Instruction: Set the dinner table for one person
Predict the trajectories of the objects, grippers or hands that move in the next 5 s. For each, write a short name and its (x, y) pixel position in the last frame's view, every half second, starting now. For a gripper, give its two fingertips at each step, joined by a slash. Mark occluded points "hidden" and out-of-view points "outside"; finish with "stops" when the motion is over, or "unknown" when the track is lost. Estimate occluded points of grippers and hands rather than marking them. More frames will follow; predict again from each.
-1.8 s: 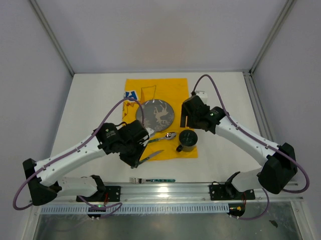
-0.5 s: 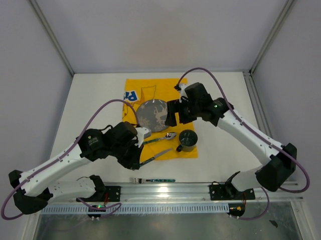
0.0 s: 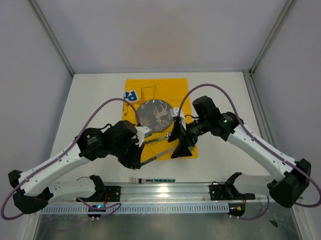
knife with green handle: (154, 158) (159, 157) (165, 156) (164, 155) (161, 157) (157, 161) (153, 165) (151, 160) (152, 157) hidden hidden
robot's left gripper: (139, 166)/(140, 167) (146, 157)/(146, 158) (154, 156)/(155, 157) (153, 155)/(154, 156) (145, 148)/(159, 159) (142, 138)/(157, 149) (133, 122)/(150, 133) (130, 128)/(146, 140) (129, 130)/(145, 142) (82, 113)/(103, 114) (71, 114)/(92, 111)
robot's right gripper: (171, 157)/(168, 142) (169, 167)/(164, 154) (166, 164)/(163, 151) (163, 156)/(163, 154) (161, 155)/(161, 153) (156, 159)/(155, 158) (148, 165)/(148, 163) (147, 158)/(147, 156) (148, 159)/(148, 157) (142, 161)/(142, 159) (143, 158)/(142, 156)

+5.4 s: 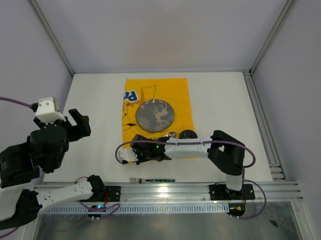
robot's left gripper: (68, 120)/(88, 116) (69, 124)/(88, 120) (68, 125)/(87, 120) (69, 125)/(89, 121) (75, 128)/(96, 125) (86, 131)/(108, 130) (104, 138)/(124, 138) (95, 127)/(116, 125) (86, 126)/(108, 122) (77, 125)/(98, 118) (74, 125)/(94, 117)
robot's right gripper: (143, 154)/(143, 152) (144, 147)/(144, 145) (148, 153)/(148, 151) (148, 155)/(147, 150) (146, 152)/(147, 141) (153, 144)/(163, 127) (162, 149)/(172, 131) (170, 189)/(171, 171) (155, 184)/(155, 167) (150, 184)/(149, 169) (149, 185)/(148, 172)

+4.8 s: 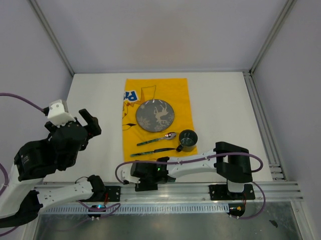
fork with green handle: hidden (152, 181) (154, 176) (154, 173) (154, 173) (154, 173) (154, 173) (154, 175) (153, 176) (151, 172) (154, 158)
robot's right gripper: (149, 185)/(148, 172) (150, 181)/(150, 174) (152, 177)/(152, 173) (146, 164)/(148, 159) (156, 172)/(159, 162) (155, 178)/(158, 169) (154, 179)/(156, 172) (154, 179)/(156, 173) (153, 177)/(154, 176) (154, 177)/(154, 175) (142, 148)/(143, 146)

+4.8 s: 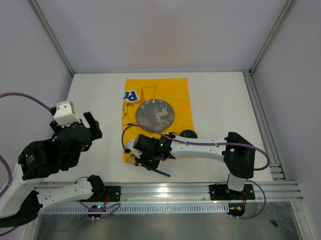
fork with green handle: (149, 168) (160, 144) (168, 124) (163, 119) hidden hidden hidden hidden hidden hidden hidden
robot's left gripper: (78, 126)/(98, 121) (76, 127)/(97, 122) (96, 127)/(116, 128) (129, 128)/(144, 138) (145, 126)/(157, 138) (141, 119)/(153, 129) (140, 118)/(151, 128) (143, 119)/(154, 129) (145, 124)/(156, 135) (137, 125)/(149, 137) (144, 127)/(154, 138)
robot's right gripper: (149, 169)/(149, 167) (153, 128)/(155, 127) (169, 115)/(171, 116) (166, 113)/(167, 115) (165, 118)/(166, 120) (164, 121)/(165, 122) (162, 121)/(163, 123) (160, 126)/(161, 128) (157, 122)/(158, 123) stops

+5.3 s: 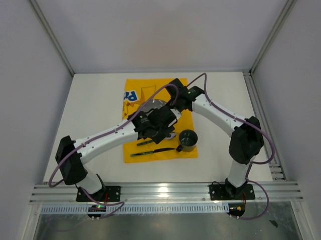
fork with green handle: hidden hidden hidden hidden hidden hidden hidden hidden hidden (135, 79) (130, 101)
robot's left gripper: (149, 126)/(158, 136) (151, 129)/(152, 131) (151, 129)/(152, 131) (148, 128)/(149, 129) (145, 127)/(147, 129) (143, 126)/(145, 127) (138, 124)/(140, 125) (139, 125)/(140, 126) (130, 111)/(132, 112) (136, 84)/(137, 84) (134, 74)/(134, 74)
robot's right gripper: (158, 120)/(160, 121) (159, 121)/(160, 122) (158, 120)/(160, 121) (156, 120)/(157, 121) (149, 118)/(160, 126) (162, 112)/(175, 115) (173, 123)/(182, 114) (169, 127)/(175, 114) (169, 123)/(176, 111) stops

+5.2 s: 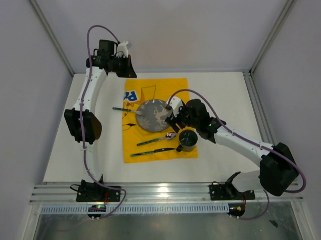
robot's left gripper: (137, 76)/(137, 76) (127, 87)/(127, 87) (112, 101)/(124, 99) (109, 106)/(119, 98) (116, 112)/(121, 102) (131, 112)/(135, 103) (129, 112)/(133, 103) (126, 114)/(130, 106) (126, 112)/(128, 109) (125, 113)/(127, 109) (126, 113)/(127, 113)
robot's right gripper: (168, 123)/(175, 112) (168, 118)/(176, 107) (167, 110)/(178, 101) (169, 113)/(179, 105) (168, 115)/(178, 106) (167, 115)/(177, 106) (167, 117)/(176, 108) stops

